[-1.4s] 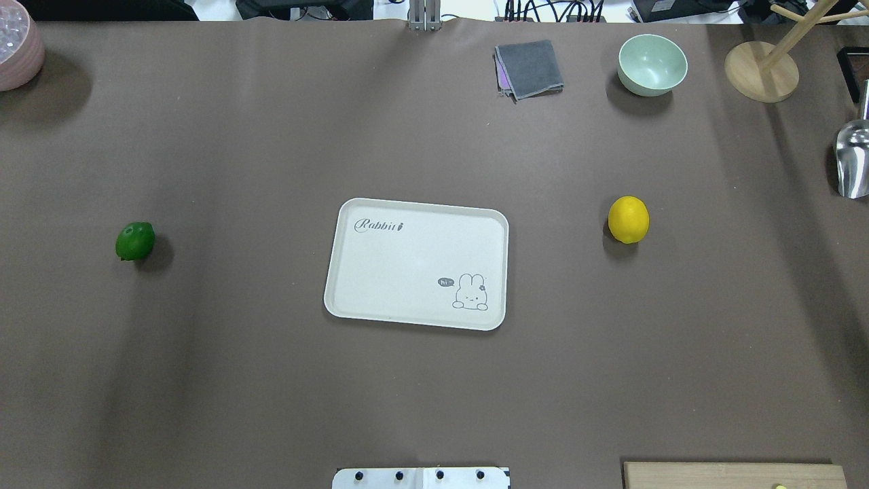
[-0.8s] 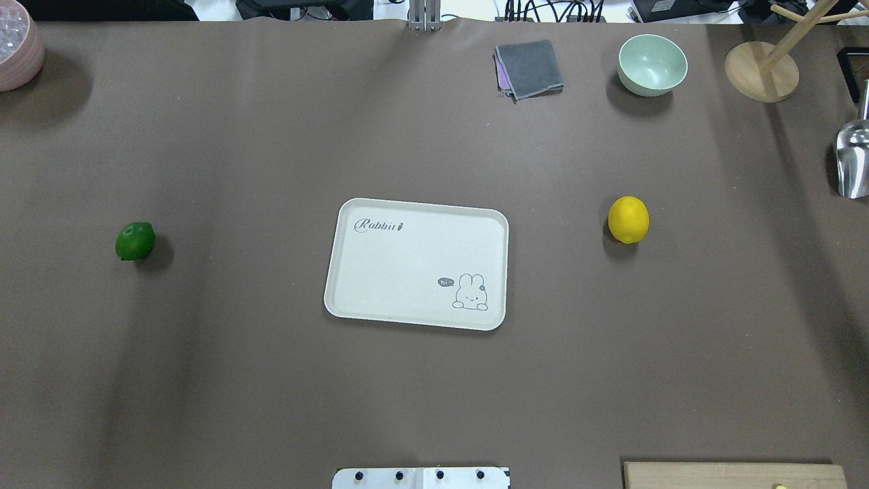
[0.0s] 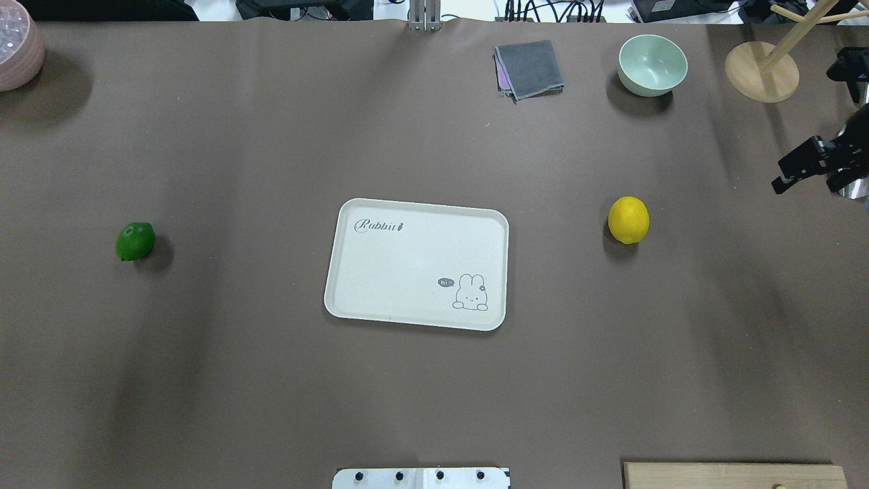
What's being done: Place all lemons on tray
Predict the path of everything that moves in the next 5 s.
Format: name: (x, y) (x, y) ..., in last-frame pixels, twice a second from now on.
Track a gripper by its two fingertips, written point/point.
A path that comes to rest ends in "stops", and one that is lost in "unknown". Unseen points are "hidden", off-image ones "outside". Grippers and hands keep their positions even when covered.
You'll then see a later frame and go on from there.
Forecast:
yellow lemon: (629, 219) (629, 219) (629, 219) (629, 219) (629, 219) (627, 219) (605, 212) (552, 207) (505, 237) (490, 259) (481, 257)
robot's left gripper: outside outside (25, 180)/(80, 174) (96, 218)/(146, 215) (115, 230)/(165, 231) (121, 231)/(169, 240) (98, 234)/(146, 248) (91, 239)/(138, 254) (101, 235)/(148, 250) (107, 236)/(147, 249) (107, 231)/(133, 237)
robot's right gripper: (779, 189)/(830, 187) (695, 193)/(746, 193) (635, 188)/(684, 187) (612, 199)/(659, 195) (612, 212)/(657, 207) (606, 219)/(650, 213) (591, 212)/(624, 208) (531, 200)/(564, 192) (476, 243)/(505, 229) (470, 264)/(497, 247) (469, 253)/(501, 234)

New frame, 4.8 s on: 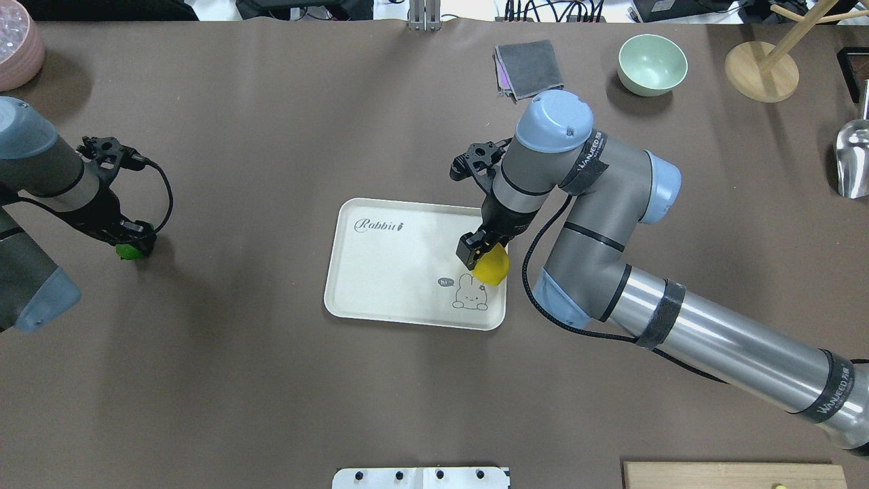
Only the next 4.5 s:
green lemon: (133, 240) (125, 217) (152, 205) (246, 223) (341, 240) (369, 252) (379, 259) stops
robot's left gripper: (114, 239)/(139, 246) (104, 219)/(130, 224) (159, 202)/(187, 203) (257, 239)/(286, 237) (331, 245)/(358, 241) (353, 255)/(380, 253) (336, 251)/(384, 247) (244, 209)/(294, 199) (50, 144)/(114, 138) outside
robot's right gripper: (470, 263)/(497, 246) (476, 220)/(514, 200) (552, 184)/(591, 170) (647, 181)/(687, 168) (758, 164)/(803, 156) (832, 161)/outside (865, 160)/outside outside outside outside

